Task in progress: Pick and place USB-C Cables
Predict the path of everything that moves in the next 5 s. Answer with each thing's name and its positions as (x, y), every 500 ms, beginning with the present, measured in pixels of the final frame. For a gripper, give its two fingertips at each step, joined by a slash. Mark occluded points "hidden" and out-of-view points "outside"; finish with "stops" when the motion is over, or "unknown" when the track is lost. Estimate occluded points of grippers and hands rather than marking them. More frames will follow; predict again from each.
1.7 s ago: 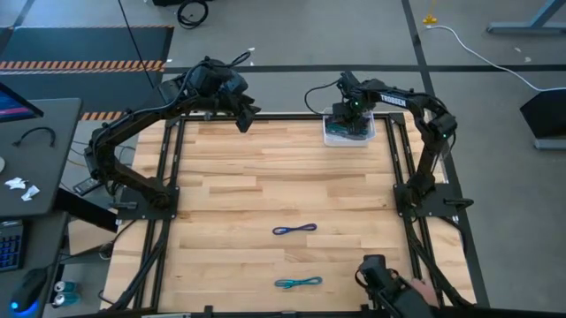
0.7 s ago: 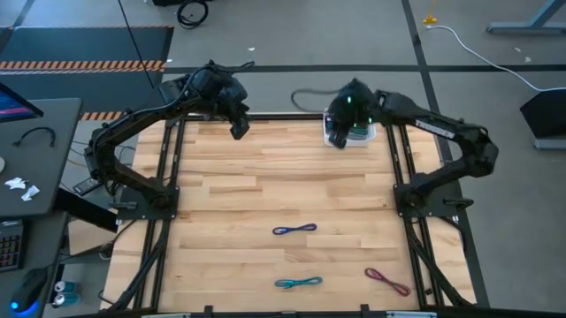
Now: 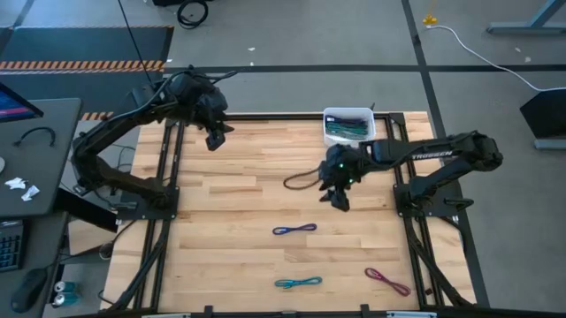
dark blue coiled cable: (294, 229) (294, 229) (306, 206) (325, 168) (345, 130) (346, 125) (346, 126) (347, 126) hidden (347, 125) (347, 125)
robot's left gripper: (230, 120)/(234, 129) (225, 125)/(228, 134) (226, 127)/(229, 136) (227, 126)/(230, 135) (237, 111)/(240, 121) (237, 100)/(241, 109) (239, 89)/(245, 98) (239, 89)/(245, 98) (236, 97)/(241, 107) (234, 101)/(239, 111) (234, 103)/(238, 113)
robot's right gripper: (322, 201)/(321, 191) (304, 227)/(300, 210) (297, 237)/(294, 227) (309, 209)/(310, 208) (349, 131)/(350, 130) (352, 131)/(352, 130) (342, 128)/(342, 127) (350, 124)/(353, 117) (338, 172)/(340, 166) (367, 242)/(370, 236) (386, 281)/(391, 270)

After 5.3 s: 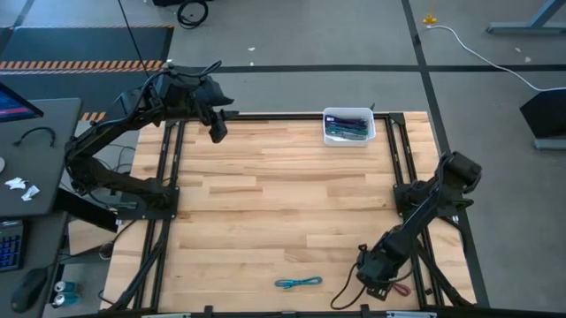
magenta coiled cable: (387, 282) (377, 272) (367, 237) (357, 185) (348, 133) hidden hidden (348, 135) stops
teal coiled cable: (298, 283) (298, 283) (298, 283) (298, 283) (298, 283) (298, 283) (298, 283) (298, 283) (298, 283) (308, 269) (325, 162)
robot's left gripper: (234, 103)/(239, 113) (236, 100)/(240, 110) (237, 97)/(242, 107) (239, 92)/(244, 102) (238, 84)/(244, 94) (237, 84)/(244, 93) (234, 99)/(239, 109) (234, 131)/(238, 140) (234, 167)/(236, 178) (225, 165)/(227, 177) (217, 120)/(221, 133)
robot's right gripper: (386, 289)/(390, 279) (388, 286)/(390, 284) (351, 203)/(351, 203) (348, 119)/(348, 118) (346, 128)/(346, 127) (350, 128)/(351, 121) (327, 191)/(328, 185) (318, 276)/(313, 264) (295, 289)/(293, 275) (303, 279)/(303, 278) (323, 171)/(323, 170)

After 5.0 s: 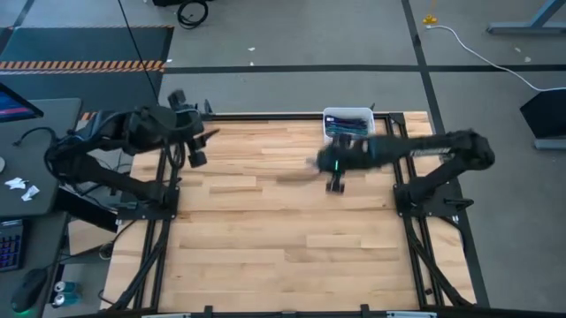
teal coiled cable: (325, 162) (347, 122) (348, 132) stops
robot's left gripper: (217, 120)/(221, 133) (214, 96)/(221, 108) (221, 76)/(230, 85) (235, 76)/(241, 85) (209, 81)/(212, 90) (208, 112)/(209, 118) (202, 126)/(203, 131) (201, 128)/(202, 133) (206, 139)/(207, 148) (215, 166)/(216, 176) (222, 182)/(221, 193)
robot's right gripper: (323, 171)/(323, 170) (349, 123)/(349, 122) (339, 136)/(339, 135) (340, 126)/(343, 119) (335, 115)/(336, 113) (338, 121)/(339, 119) stops

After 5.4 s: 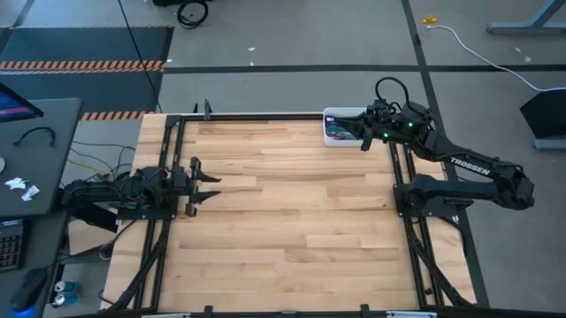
robot's right gripper: (338, 121)/(338, 120) (338, 122)/(338, 120) (345, 159)/(345, 157) (351, 178)/(351, 175) (353, 179)/(353, 177) (354, 177)/(354, 175) (352, 181)/(352, 181) stops

